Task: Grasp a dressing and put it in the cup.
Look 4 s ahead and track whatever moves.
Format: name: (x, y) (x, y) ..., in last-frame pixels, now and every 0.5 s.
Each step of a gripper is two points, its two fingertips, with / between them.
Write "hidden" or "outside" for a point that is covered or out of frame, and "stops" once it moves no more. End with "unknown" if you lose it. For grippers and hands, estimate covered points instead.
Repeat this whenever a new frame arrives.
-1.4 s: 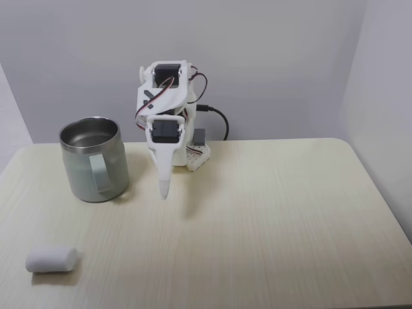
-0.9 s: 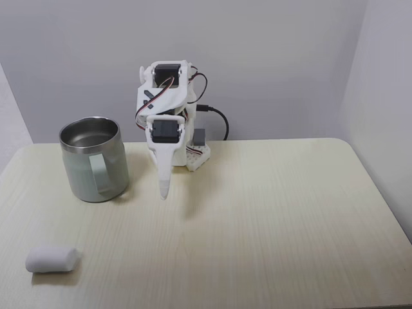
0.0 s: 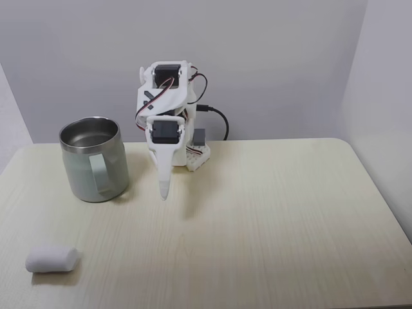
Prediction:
white dressing roll: (51, 259) (51, 259) (51, 259) (51, 259) (51, 259) (54, 251) (42, 191) (61, 106) (84, 116)
white robot gripper: (164, 199)/(165, 194) (160, 176)/(161, 171) (112, 130)/(117, 132) (33, 207)/(57, 187) (45, 265)/(63, 237) (55, 265)/(65, 246) (43, 204)/(56, 190) (67, 122)/(79, 121) (90, 130)/(98, 127)

